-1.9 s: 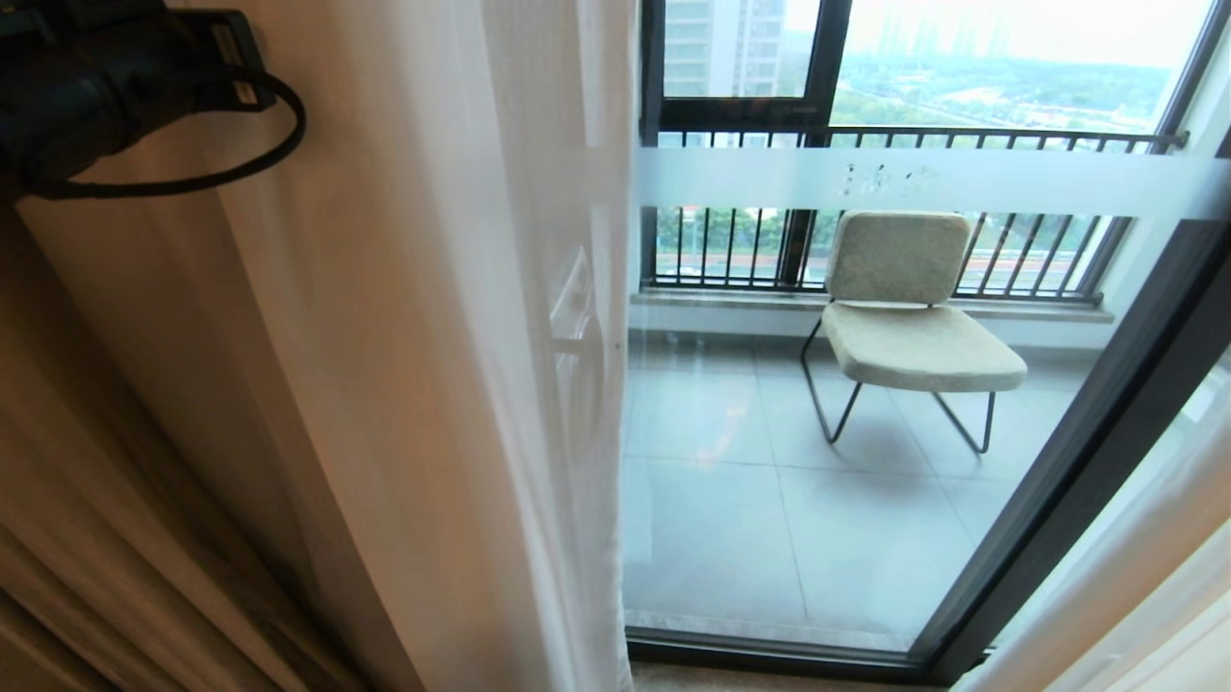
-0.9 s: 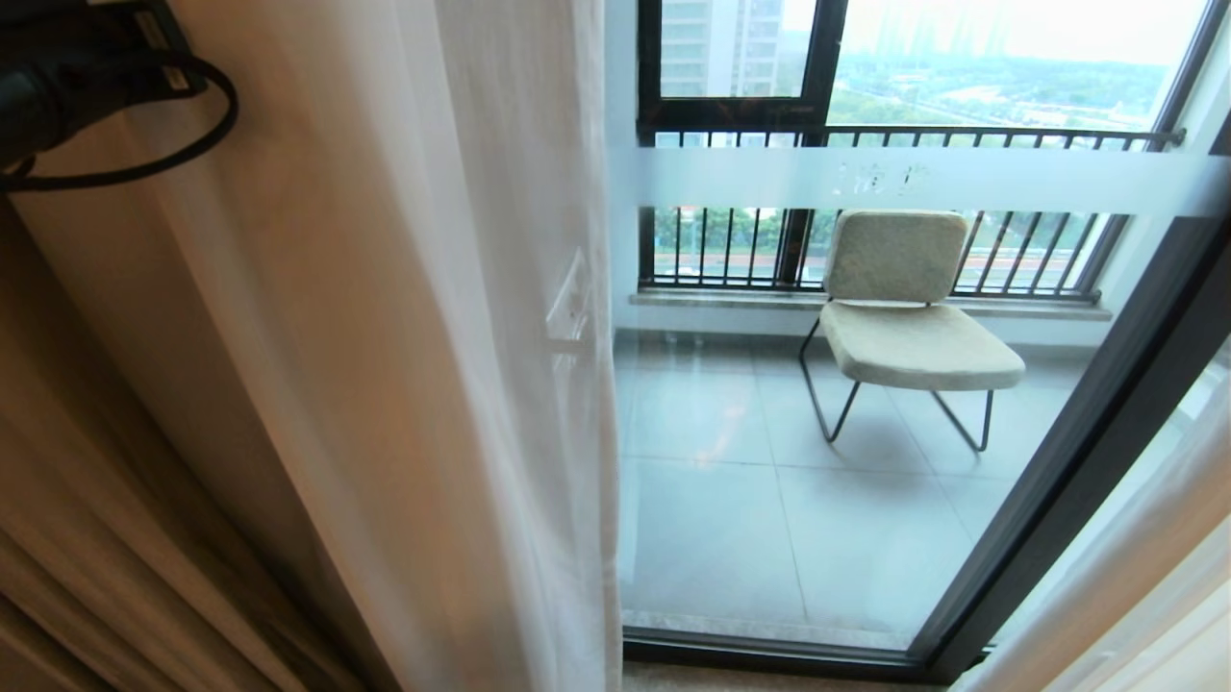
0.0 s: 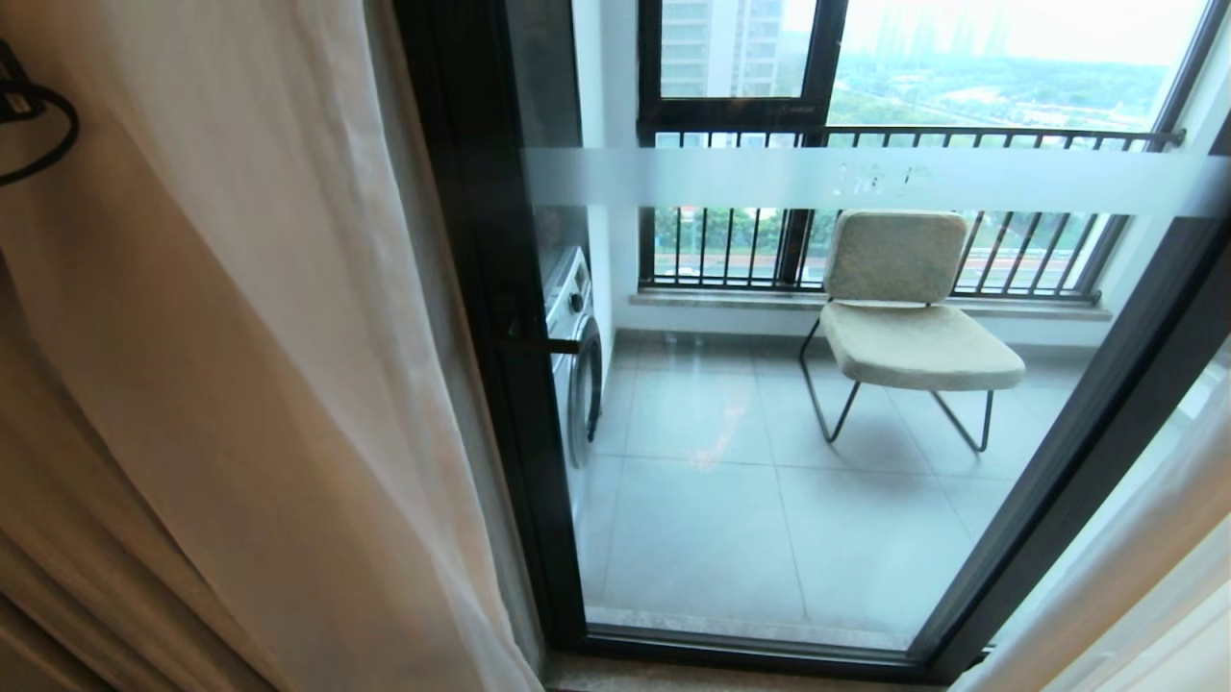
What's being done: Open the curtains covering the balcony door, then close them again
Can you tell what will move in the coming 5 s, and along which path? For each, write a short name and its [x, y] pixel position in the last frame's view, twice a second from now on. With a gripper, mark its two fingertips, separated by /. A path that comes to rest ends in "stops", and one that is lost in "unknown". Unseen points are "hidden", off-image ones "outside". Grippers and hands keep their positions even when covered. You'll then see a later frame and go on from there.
white sheer curtain: [260, 346] [196, 355] [186, 361] [180, 366] [189, 367] [206, 367] [215, 369] [212, 349] stops
robot's left gripper: [13, 70]/[17, 70] outside outside outside [20, 67]/[24, 66] [27, 39]/[31, 38] [8, 43]/[20, 41] outside/[22, 24] outside outside outside

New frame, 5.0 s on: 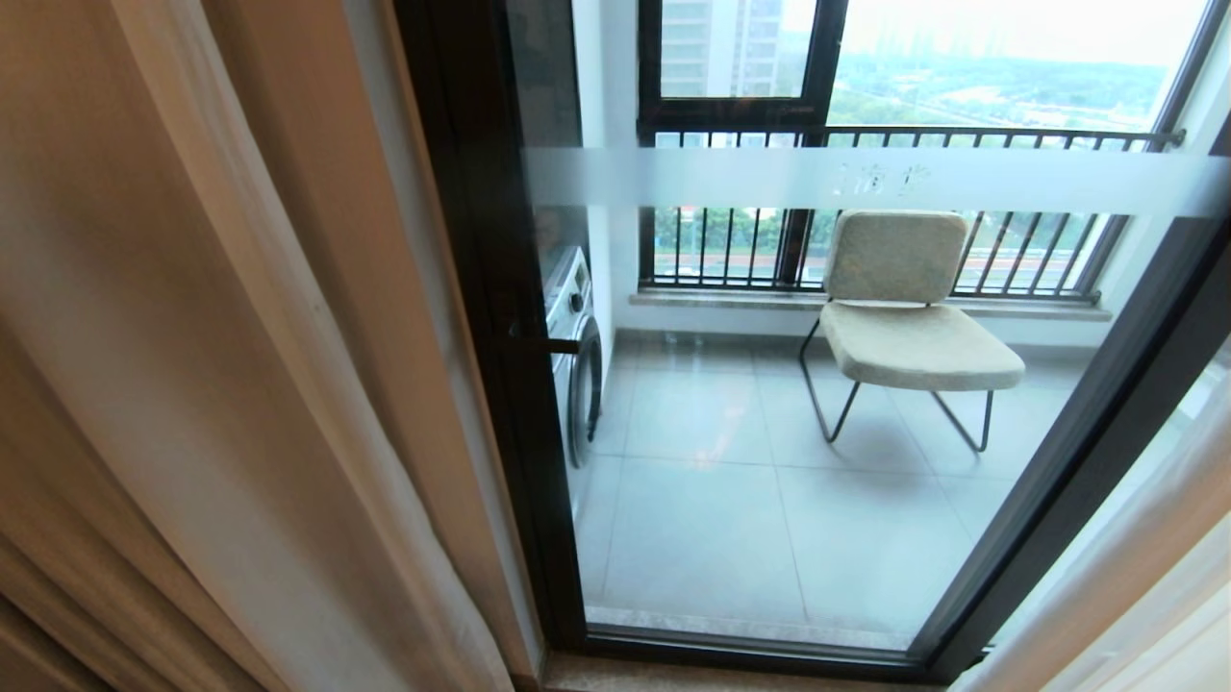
white sheer curtain: [212, 342] [212, 342] [212, 342] [212, 342] [212, 342] [212, 342] [212, 342] [211, 342] [209, 342] [198, 348] [168, 375]
white sheer curtain: [1142, 586] [1142, 586] [1142, 586] [1142, 586] [1142, 586] [1142, 586] [1142, 586] [1142, 586] [1140, 584] [1135, 574] [1120, 532]
robot's left gripper: outside outside [57, 333]/[61, 332] [156, 557]/[160, 557] outside outside stops

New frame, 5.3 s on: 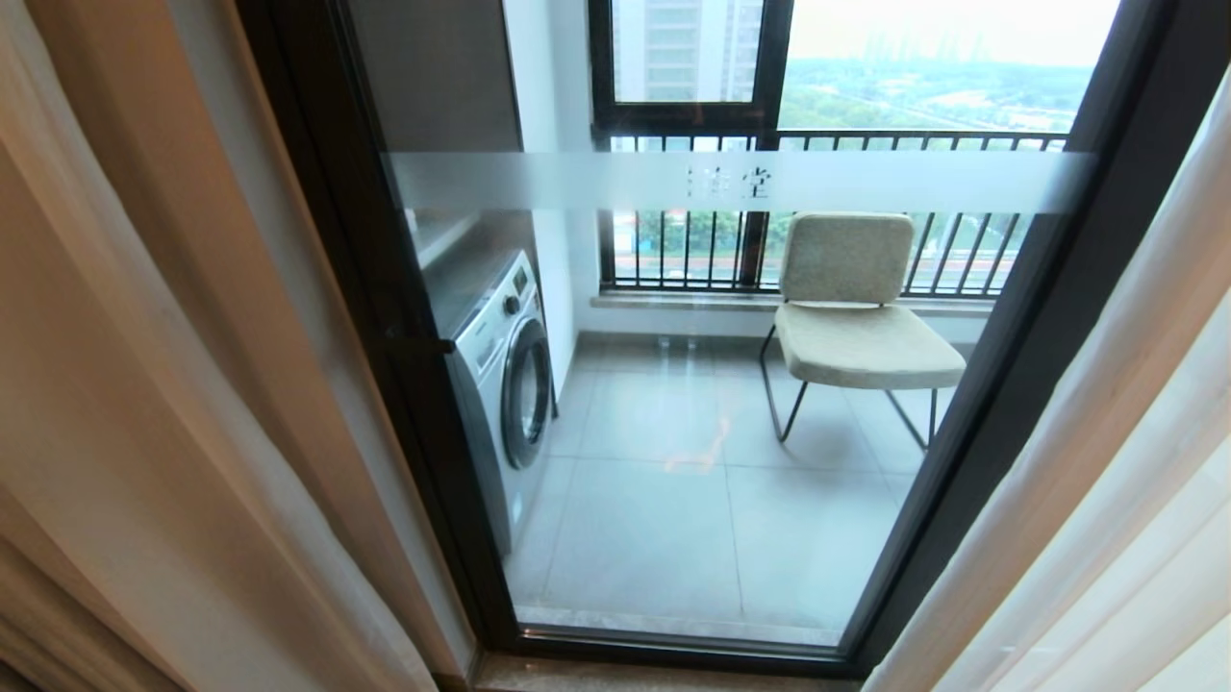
white sheer curtain: [146, 400] [126, 443] [113, 486] stops
white sheer curtain: [1108, 490] [1084, 436] [1058, 399] stops
robot's right gripper: outside outside outside outside outside outside outside outside outside [1109, 304]/[1189, 272] [1016, 248]/[1105, 224]

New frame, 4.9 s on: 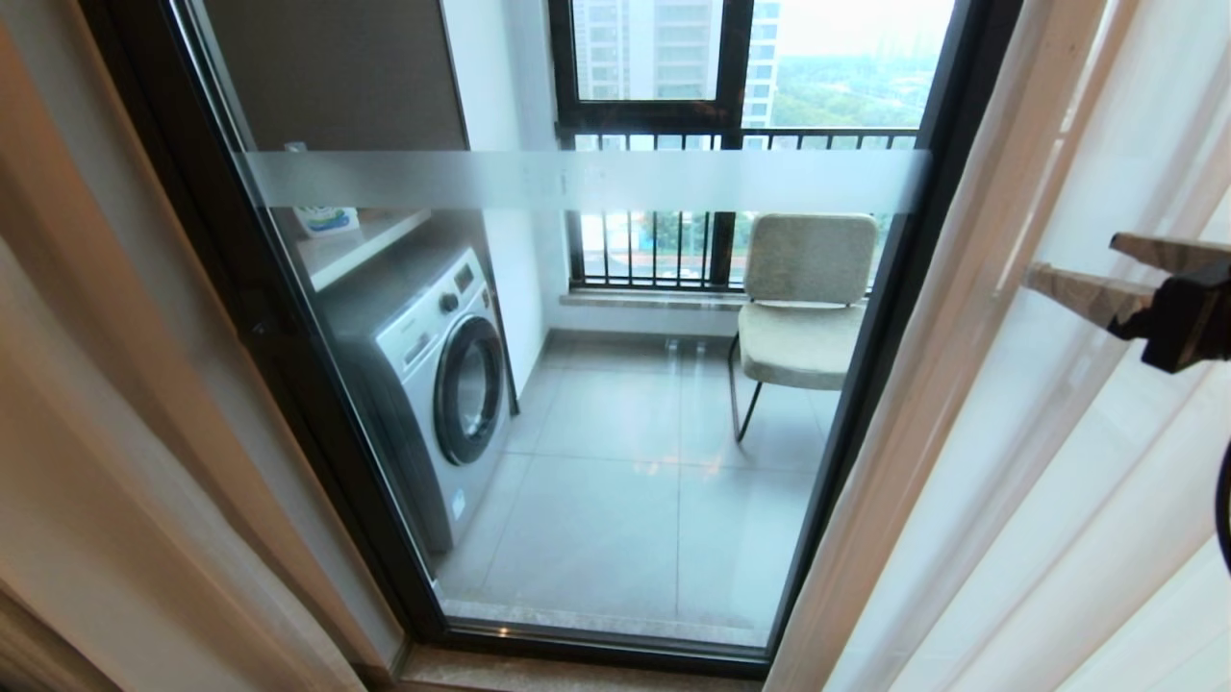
robot's right gripper: [1024, 253]/[1114, 225] [972, 213]/[1057, 206] [938, 184]/[1022, 181] [937, 170]/[1029, 174] [943, 164]/[1039, 172] [955, 165]/[1017, 169] [1000, 148]/[1003, 148] [1028, 131]/[1031, 131] [1049, 132]/[1052, 132] [1065, 128]/[1068, 128] [1083, 128]/[1086, 128]

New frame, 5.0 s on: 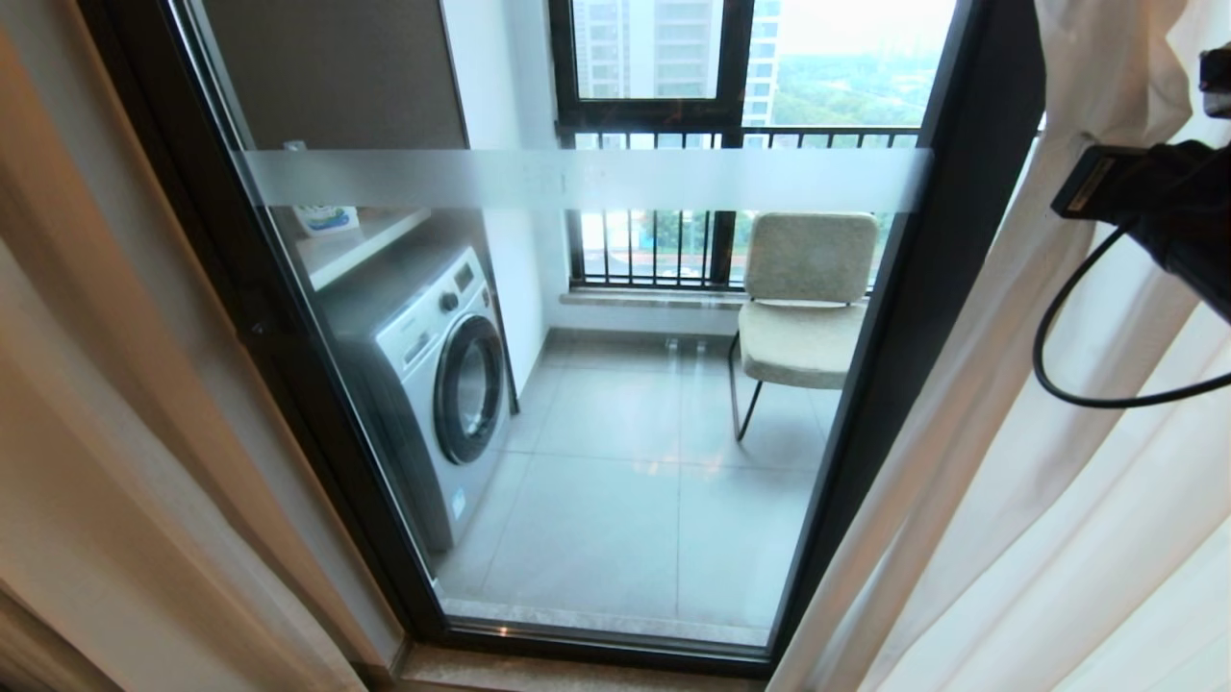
white sheer curtain: [112, 492] [112, 492] [112, 492] [110, 496] [104, 515] [97, 534] [89, 556] [81, 577] [69, 598] [57, 616] [48, 626]
robot's right gripper: [1083, 128]/[1086, 128] [1097, 136]/[1100, 137] [1098, 137]/[1101, 137] [1097, 139]/[1101, 139] [1095, 143]/[1099, 143] [1095, 147]/[1098, 148] [1094, 148]/[1098, 148] [1101, 146]/[1105, 146] stops

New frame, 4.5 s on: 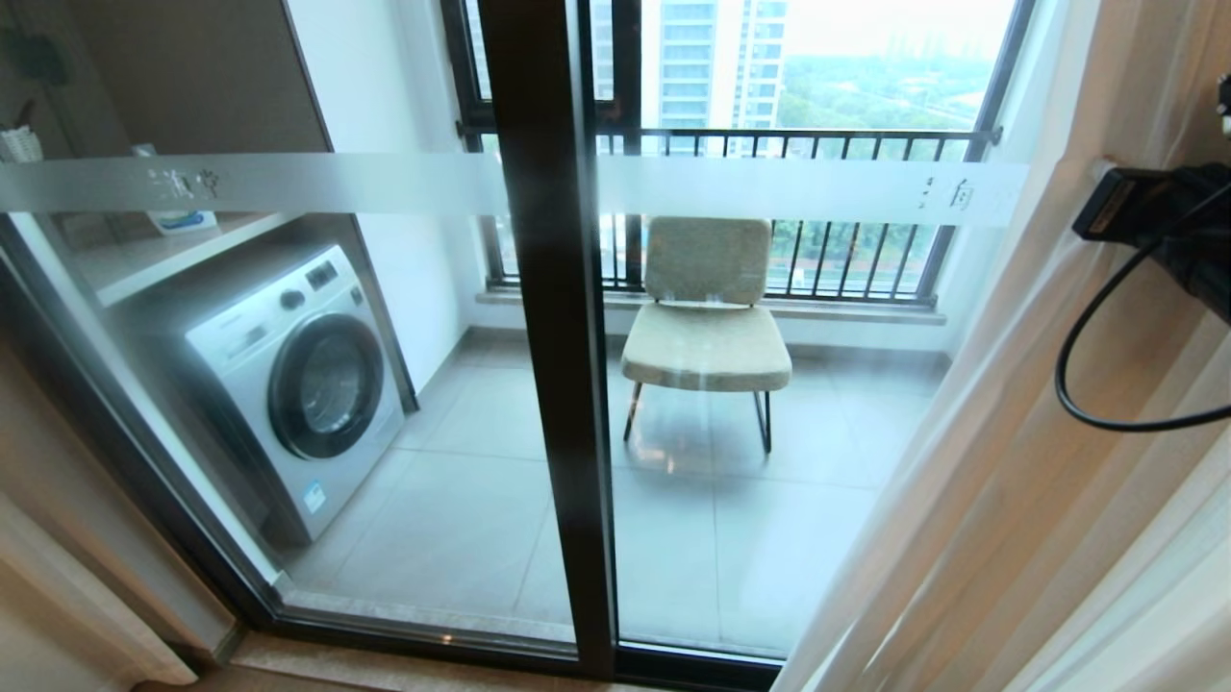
white sheer curtain: [58, 615] [49, 625] [40, 635] [30, 645] stops
white sheer curtain: [1075, 409] [1076, 408] [1077, 407] [1078, 406] [1080, 408] [1082, 409] [1088, 428] [1103, 471] [1118, 511] [1132, 550] [1133, 552]
robot's right gripper: [1103, 153]/[1106, 153] [1105, 154]/[1108, 154] [1107, 161]/[1110, 162] [1108, 163]/[1111, 163] [1108, 163]/[1111, 163] [1109, 162]/[1113, 162] [1142, 148]/[1145, 148] [1213, 139]/[1217, 139] outside outside outside

